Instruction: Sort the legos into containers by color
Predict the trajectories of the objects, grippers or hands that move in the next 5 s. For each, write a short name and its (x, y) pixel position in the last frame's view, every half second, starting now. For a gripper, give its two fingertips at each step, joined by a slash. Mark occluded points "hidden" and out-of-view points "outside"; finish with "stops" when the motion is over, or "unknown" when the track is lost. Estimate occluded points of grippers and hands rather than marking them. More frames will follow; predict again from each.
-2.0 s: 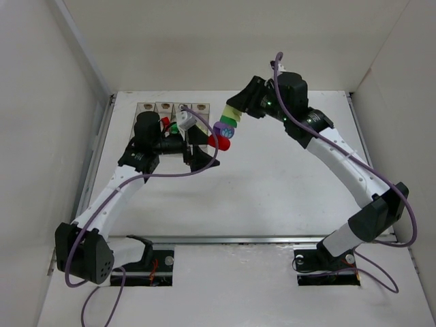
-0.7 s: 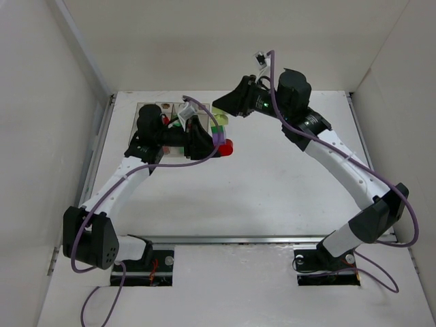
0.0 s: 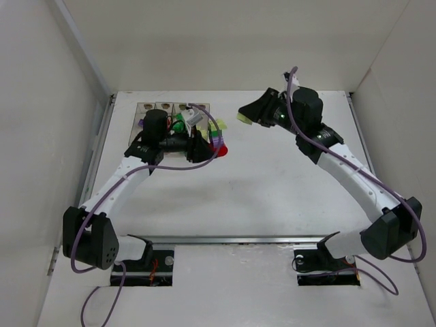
lime green lego brick: (245, 118) (224, 120) (200, 125) hidden hidden hidden (197, 129) (197, 129) (197, 129) (197, 129) hidden
lime green lego brick: (218, 125) (199, 131) (186, 130) (194, 133) (202, 137) (204, 138) (202, 136) (202, 135) (199, 130) (195, 122) (199, 140)
dark green lego brick: (216, 134) (199, 138) (186, 138) (193, 141) (201, 144) (203, 145) (202, 144) (201, 143) (198, 148) (193, 151) (188, 148)
rounded purple lego brick: (217, 141) (199, 145) (187, 144) (194, 147) (201, 151) (203, 152) (201, 150) (201, 149) (199, 158) (194, 160) (189, 155)
rounded red lego brick: (219, 150) (198, 153) (185, 151) (192, 154) (200, 157) (202, 158) (201, 156) (200, 155) (198, 165) (192, 166) (185, 161)
robot's left gripper: (215, 149)/(217, 154) (190, 151)/(195, 156) (171, 156)/(178, 159) (177, 157)/(184, 161) (199, 158)/(203, 164) (198, 157)/(202, 163) (196, 155)/(200, 161) (195, 155)/(200, 160) (192, 163)/(197, 168) (185, 166)/(191, 171) (177, 162)/(183, 166)
robot's right gripper: (239, 109)/(244, 110) (213, 104)/(218, 106) (194, 124)/(201, 128) (191, 118)/(203, 122) (200, 124)/(212, 116) (200, 133)/(215, 127) (195, 140)/(210, 133) (196, 138)/(205, 133) (194, 135)/(204, 130) (188, 118)/(198, 117) (186, 136)/(203, 135)

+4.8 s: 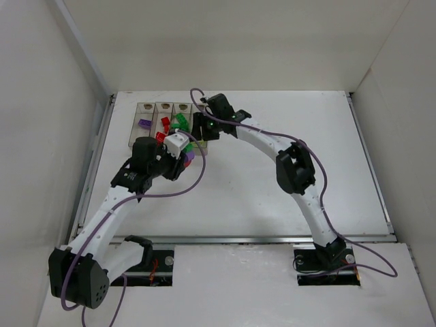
dark green lego brick: (187, 148) (188, 148) (189, 148) (191, 147) (191, 130) (186, 113) (180, 126) (179, 129) hidden hidden hidden
rounded purple lego brick: (189, 155) (188, 155) (189, 155) (191, 153) (189, 153) (178, 150) (170, 146) (183, 148) (195, 147) (197, 143) (195, 140)
rounded red lego brick: (185, 161) (185, 161) (186, 161) (188, 160) (186, 160) (183, 162) hidden (191, 157) (194, 154) (197, 150) (194, 148)
robot's left gripper: (178, 162)/(184, 167) (177, 162)/(183, 166) (180, 162)/(185, 167) (181, 159)/(187, 164) (180, 158)/(186, 162) (165, 159)/(172, 163) (157, 156)/(164, 159) (175, 158)/(181, 162) (190, 152)/(196, 157) (190, 150)/(195, 155) (188, 146)/(194, 151)
robot's right gripper: (190, 140)/(201, 139) (190, 123)/(207, 122) (186, 129)/(199, 121) (184, 145)/(189, 142) (186, 132)/(191, 131) (179, 105)/(184, 106) (174, 126)/(188, 129) (183, 117)/(197, 116) (190, 132)/(204, 128) (191, 138)/(204, 135) (187, 139)/(194, 137)

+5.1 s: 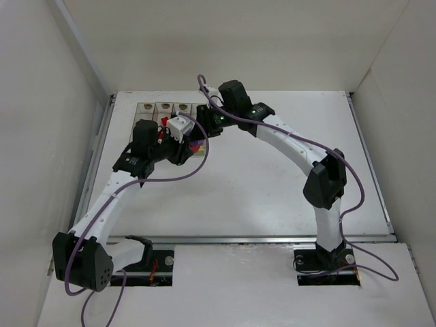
rounded purple lego brick: (195, 139) (210, 130) (220, 120) (225, 119) (223, 133) (219, 136) (215, 140) (199, 138) (158, 129) (140, 134) (140, 134)
rounded red lego brick: (193, 147) (184, 149) (172, 135) (164, 129) (163, 131) hidden hidden hidden (163, 131) stops
robot's left gripper: (187, 147)/(193, 151) (175, 153)/(182, 157) (153, 131)/(159, 133) (148, 129)/(164, 136) (188, 115)/(194, 138) (212, 134)/(212, 152) (214, 139)/(214, 148) (191, 127)/(196, 133) (138, 114)/(145, 115) (126, 117)/(148, 124) (68, 68)/(100, 67)
robot's right gripper: (188, 139)/(193, 138) (214, 122)/(220, 122) (218, 115)/(225, 115) (220, 116)/(226, 115) (221, 137)/(223, 130) (215, 148)/(215, 138) (213, 150)/(213, 140) (215, 148)/(229, 127) (226, 142)/(245, 127) (231, 134)/(252, 120) (252, 113)/(278, 104)

